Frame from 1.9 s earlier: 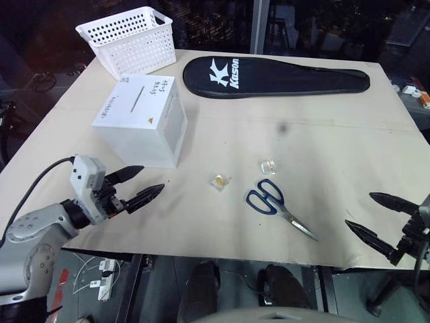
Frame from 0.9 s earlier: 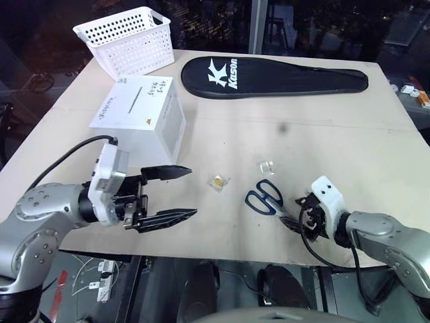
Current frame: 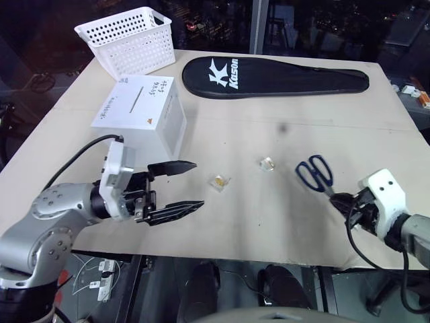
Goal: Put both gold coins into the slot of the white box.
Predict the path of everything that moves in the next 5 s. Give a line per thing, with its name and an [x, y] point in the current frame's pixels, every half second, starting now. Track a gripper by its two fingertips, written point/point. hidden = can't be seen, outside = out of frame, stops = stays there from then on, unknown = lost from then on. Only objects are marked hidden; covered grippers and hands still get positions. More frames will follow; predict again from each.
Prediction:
blue-handled scissors: [324, 186] [336, 176] stops
gold coin: [270, 163] [270, 163] [270, 163] [270, 163] [270, 163] [270, 163] [270, 163] [261, 157] [249, 150] [241, 151] [238, 153]
left gripper: [197, 165]/[204, 202] [204, 159]/[212, 195] [198, 160]/[210, 193] [195, 163]/[209, 194] [196, 165]/[210, 196] [197, 165]/[211, 196] [196, 164]/[211, 195] [210, 156]/[221, 177] [228, 145]/[233, 156] [235, 146]/[238, 154] [235, 149]/[237, 155]
right gripper: [331, 196]/[329, 199] [347, 172]/[335, 185] [299, 164]/[290, 174] [277, 161]/[271, 167] [273, 162]/[269, 166] [273, 163]/[270, 166] [273, 163]/[271, 166] [264, 156]/[261, 160] [253, 148]/[250, 153] [247, 148]/[242, 154] [243, 149]/[239, 156]

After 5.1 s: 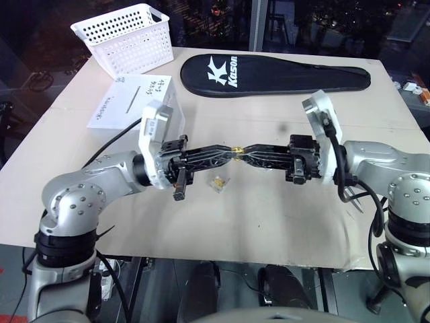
gold coin: [237, 153] [191, 104] [128, 85] hidden hidden hidden hidden hidden hidden hidden hidden
left gripper: [234, 149]/[236, 155] [189, 102]/[190, 106] [128, 81]/[129, 85] [148, 105]/[153, 116] [168, 129]/[177, 146] [179, 154]/[193, 182] [173, 172]/[186, 202] [172, 175]/[185, 205] [171, 177]/[184, 207] stops
right gripper: [243, 149]/[238, 156] [257, 121]/[246, 154] [263, 96]/[247, 137] [255, 120]/[240, 155] [246, 143]/[232, 173] [236, 166]/[224, 189] [225, 175]/[219, 186] [222, 176]/[217, 186] [220, 176]/[214, 186] [219, 179]/[217, 182] [218, 179]/[216, 182]

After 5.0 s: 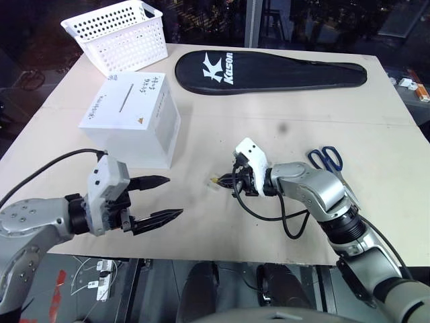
gold coin: [216, 180] [215, 163] [221, 153] [222, 153] [225, 161] [225, 159] [223, 159] [220, 159] [219, 154] [217, 144] [115, 68]
left gripper: [170, 179]/[183, 210] [195, 157]/[204, 175] [221, 149]/[226, 157] [222, 149]/[228, 157] [213, 141]/[218, 151] [216, 149]/[220, 157] [218, 152]/[221, 160] [219, 156]/[223, 162] [218, 154]/[221, 158] [216, 145]/[218, 149] [117, 71]/[118, 74]
right gripper: [218, 179]/[216, 182] [219, 159]/[216, 164] [225, 149]/[222, 155] [227, 149]/[224, 155] [230, 155]/[227, 160] [230, 153]/[227, 159] [228, 153]/[225, 159] [226, 153]/[223, 159] [227, 150]/[223, 161] [228, 147]/[223, 170] [248, 93]/[237, 124]

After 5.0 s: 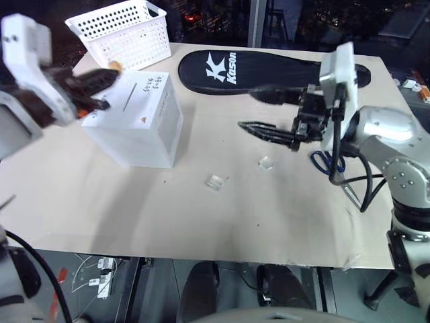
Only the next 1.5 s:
gold coin: [115, 68] [123, 93] [131, 92] hidden
left gripper: [117, 71]/[118, 74] [124, 94]/[126, 98] [132, 92]/[134, 96] [173, 65]/[173, 69]
right gripper: [248, 93]/[237, 124] [253, 79]/[241, 113] [257, 81]/[245, 116] [268, 91]/[255, 122]

